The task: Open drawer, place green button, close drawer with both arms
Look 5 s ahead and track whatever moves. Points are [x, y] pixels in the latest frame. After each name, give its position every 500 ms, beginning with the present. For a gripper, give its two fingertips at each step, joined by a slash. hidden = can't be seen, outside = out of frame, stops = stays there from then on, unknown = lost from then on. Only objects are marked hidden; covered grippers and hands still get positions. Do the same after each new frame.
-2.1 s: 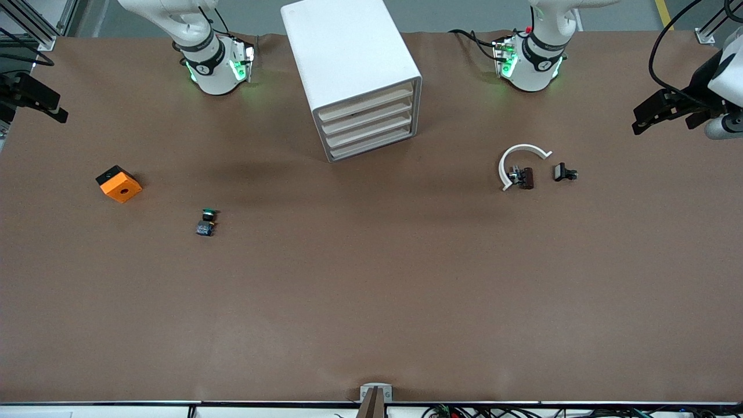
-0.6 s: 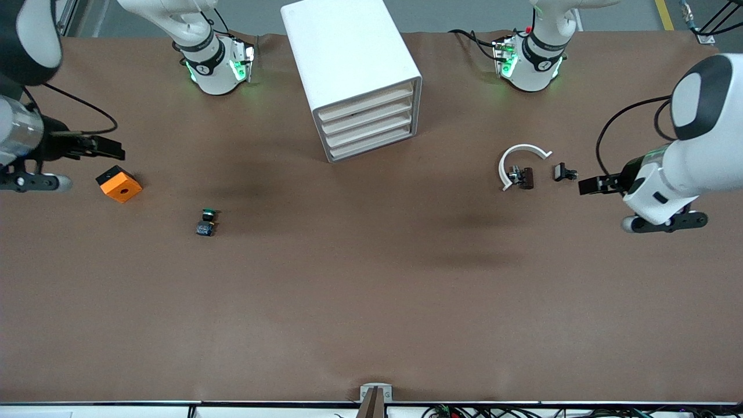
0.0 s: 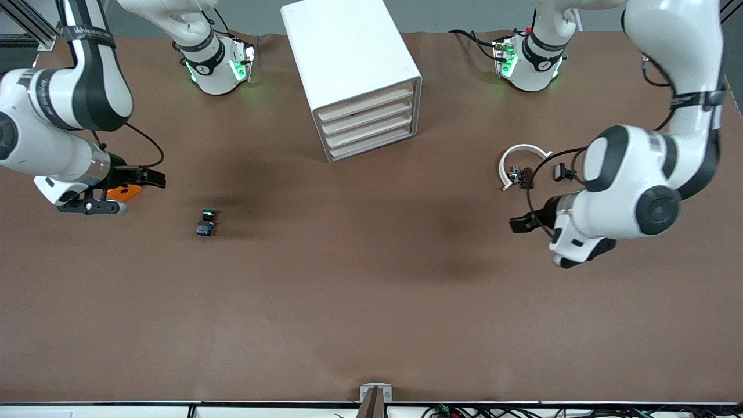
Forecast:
green push button: [207, 222] [207, 222] [207, 222] [207, 222] [209, 222] [209, 222] [211, 223] [203, 215] [182, 196] [180, 171] hidden
white drawer: [360, 109] [360, 109] [360, 109] [360, 109] [360, 109] [360, 109] [360, 109] [360, 109] [360, 109] [362, 113] [368, 126]
robot's left gripper: [513, 222]/[545, 208] [455, 230]/[477, 207] [423, 221]/[434, 192] [402, 199]/[400, 171] [375, 176]/[372, 149] [366, 160]/[363, 134] [361, 145]/[360, 124] [361, 135]/[360, 124] [361, 134]/[360, 127] [363, 135]/[362, 131] [371, 153]/[370, 149]
robot's right gripper: [128, 183]/[163, 184] [163, 204]/[193, 208] [183, 220]/[211, 226] [190, 223]/[215, 229] [203, 224]/[215, 227] [203, 224]/[215, 227] [205, 224]/[217, 227] [202, 219]/[214, 222] [178, 196]/[192, 201] [189, 154]/[205, 162] [252, 122]/[266, 134]

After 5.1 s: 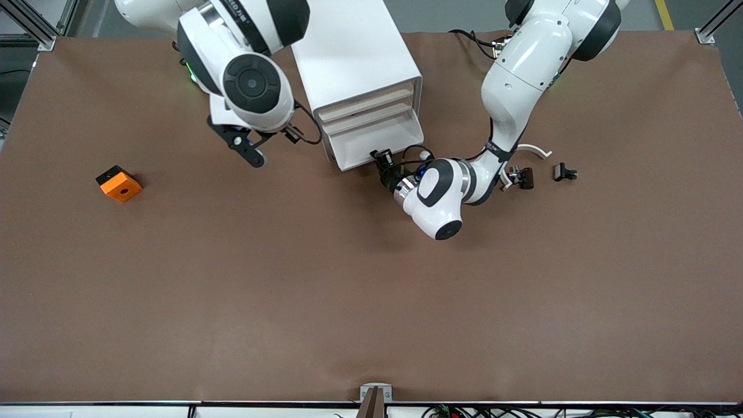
green push button: hidden [323, 118] [350, 122] [366, 130] [374, 141] [381, 151] [381, 159] stops
white drawer: [369, 129] [372, 136] [375, 144] [377, 150] stops
robot's left gripper: [372, 156]/[371, 152] [375, 163]/[374, 159] [378, 173]/[378, 169] [386, 199]/[383, 179] [417, 228]/[413, 198] [466, 265]/[473, 231] [465, 271]/[491, 248] [460, 259]/[492, 246] [433, 223]/[464, 215] [410, 205]/[439, 197] [390, 189]/[419, 181]
robot's right gripper: [269, 114]/[282, 126] [312, 112]/[322, 126] [342, 117]/[349, 132] [361, 123]/[367, 137] [373, 133]/[378, 146] [374, 147]/[379, 159] [371, 153]/[377, 166] [373, 153]/[378, 165] [372, 149]/[381, 168] [373, 144]/[386, 172] [370, 126]/[385, 155]

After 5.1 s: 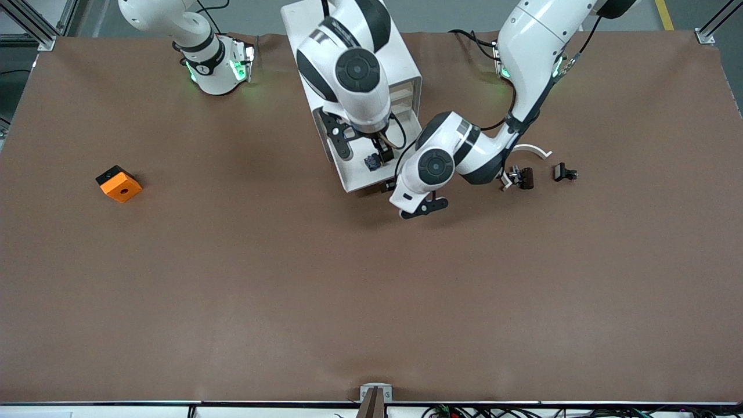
white drawer: [377, 150] [373, 137] [367, 124] [360, 110] stops
robot's left gripper: [389, 187]/[417, 179] [375, 174]/[403, 164] [365, 156]/[392, 146] [362, 144]/[388, 133] [361, 144]/[387, 134] [389, 204]/[416, 189] [467, 257]/[492, 236] [557, 248]/[590, 227] [614, 191]/[660, 176] [639, 143]/[689, 137] [624, 130]/[674, 128]
robot's right gripper: [369, 123]/[384, 153] [339, 100]/[359, 132] [298, 87]/[323, 118] [221, 91]/[254, 114] [139, 108]/[177, 123] [94, 133]/[132, 139] [71, 142]/[111, 148] [64, 142]/[105, 148] [49, 141]/[92, 147] [35, 141]/[79, 145] [32, 129]/[77, 132]

